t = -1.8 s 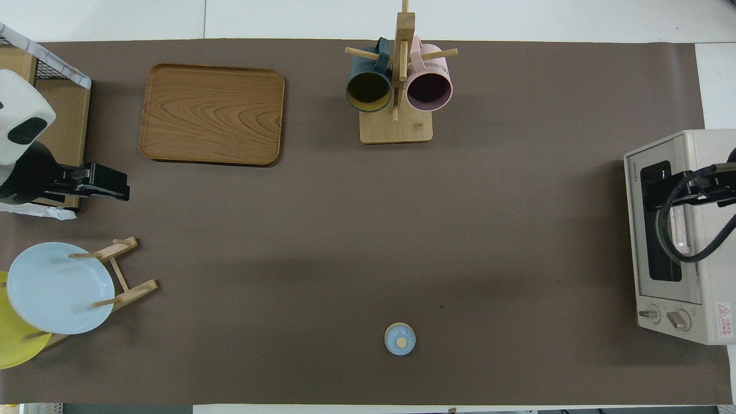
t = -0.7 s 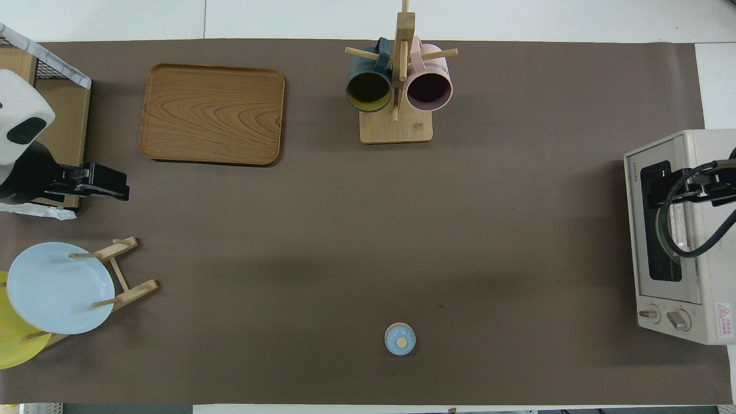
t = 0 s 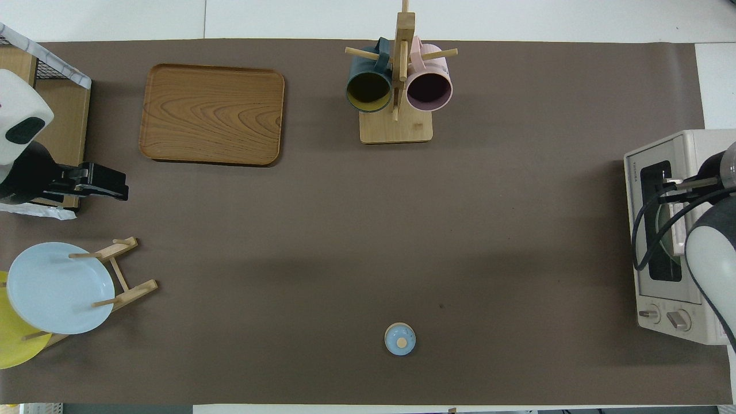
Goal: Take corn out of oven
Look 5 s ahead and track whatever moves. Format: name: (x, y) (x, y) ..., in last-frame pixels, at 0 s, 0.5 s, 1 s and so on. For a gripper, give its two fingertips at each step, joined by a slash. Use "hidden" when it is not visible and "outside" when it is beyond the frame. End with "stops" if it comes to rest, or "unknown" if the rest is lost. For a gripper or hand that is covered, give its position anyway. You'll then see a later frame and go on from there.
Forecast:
toaster oven door: (664, 219) (664, 219) (664, 219) (664, 219) (664, 219) (659, 219) (635, 220) (621, 221) (609, 223) (600, 224) (597, 225)
robot's right gripper: (673, 197)/(672, 197) (670, 211)/(669, 211) (680, 213)/(680, 213) (678, 215)/(678, 215) (677, 215)/(677, 215) (669, 215)/(668, 215) (628, 216)/(627, 216) (587, 215)/(587, 215) (571, 212)/(570, 212) (557, 213)/(556, 213) (546, 212)/(546, 212)

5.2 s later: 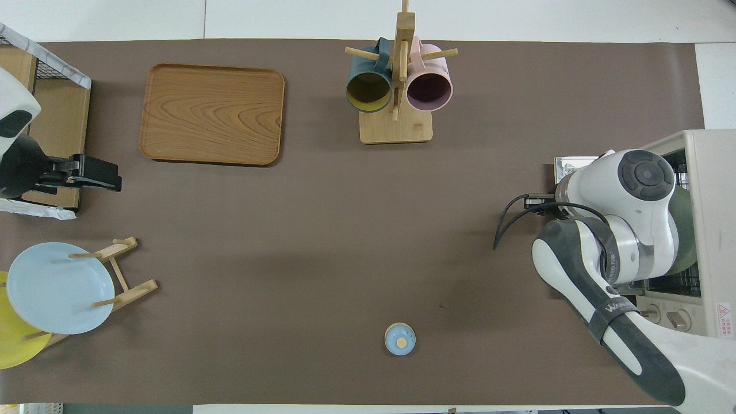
light green plate: (654, 228) (654, 228) (654, 228) (654, 228) (654, 228) (654, 228) (651, 229) (644, 236) hidden (535, 252) (469, 253)
yellow corn cob: hidden (653, 228) (653, 228) (653, 228) (653, 228) (653, 228) (653, 228) hidden hidden (549, 254) (479, 254)
robot's right gripper: (540, 211)/(540, 211) (554, 208)/(549, 208) (644, 220)/(608, 218) (640, 225)/(613, 223) (624, 229)/(602, 227) (618, 235)/(596, 234) (606, 242)/(601, 242) (590, 244)/(589, 244) (551, 251)/(549, 251) (489, 268)/(487, 268) (425, 261)/(423, 261)

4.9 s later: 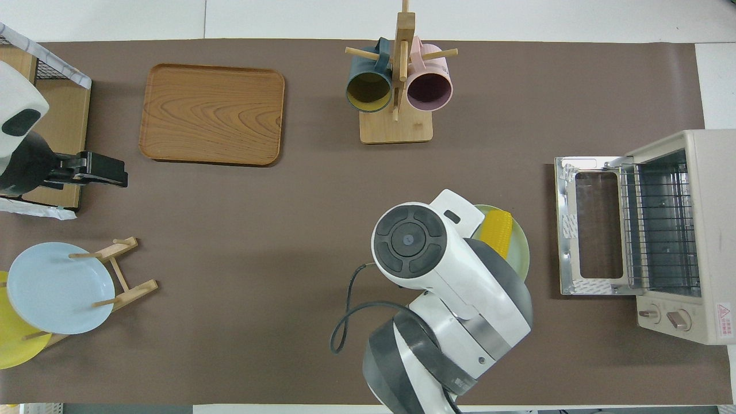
light green plate: (481, 253) (420, 253) (391, 248) (379, 248) stops
yellow corn cob: (491, 254) (429, 253) (401, 250) (387, 251) (379, 249) stops
robot's left gripper: (120, 177)/(59, 181) (119, 177)/(59, 180) (118, 175)/(57, 179) (118, 175)/(57, 178) (119, 174)/(58, 177) (126, 174)/(66, 177) (212, 186)/(155, 185) (308, 208)/(257, 206) (380, 224)/(336, 223) (388, 223)/(346, 222) (388, 224)/(347, 223)
robot's right gripper: (434, 263)/(433, 263) (379, 257)/(378, 257) (344, 252)/(343, 252) (336, 257)/(335, 257) (335, 246)/(310, 249) (411, 213)/(361, 214) (571, 203)/(509, 202) (650, 201)/(588, 198) (663, 203)/(601, 201) (675, 203)/(611, 203) (715, 203)/(652, 202)

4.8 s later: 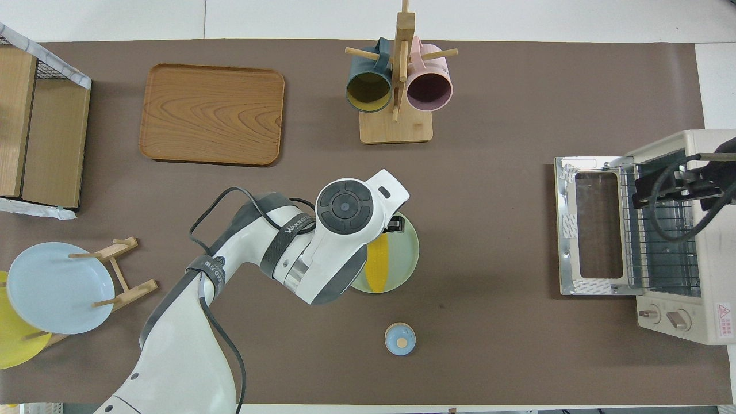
yellow corn cob: (375, 248) (375, 248) (374, 249) (371, 251) (363, 239) (322, 199) (277, 154) (255, 132) (250, 123) stops
robot's left gripper: (388, 224)/(347, 223) (390, 226)/(350, 225) (390, 229)/(349, 229) (382, 235)/(359, 235) (379, 230)/(356, 230) (333, 172)/(308, 176) (282, 135)/(257, 138) (261, 117)/(238, 119) (265, 110)/(242, 111) (262, 110)/(240, 109) (269, 108)/(233, 107)
robot's right gripper: (701, 203)/(638, 202) (718, 204)/(655, 202) stops

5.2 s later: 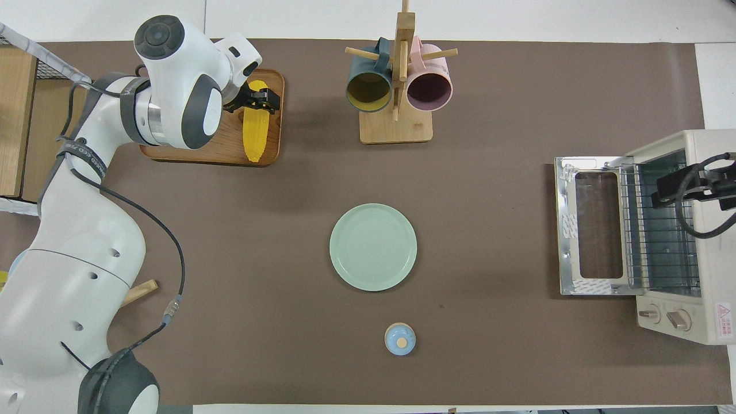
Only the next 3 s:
robot's left gripper: (269, 107)/(231, 106) (246, 95)/(204, 96) (183, 115)/(131, 119) (135, 144)/(72, 149) (106, 204)/(38, 211) (125, 191)/(62, 198) (124, 185)/(61, 192)

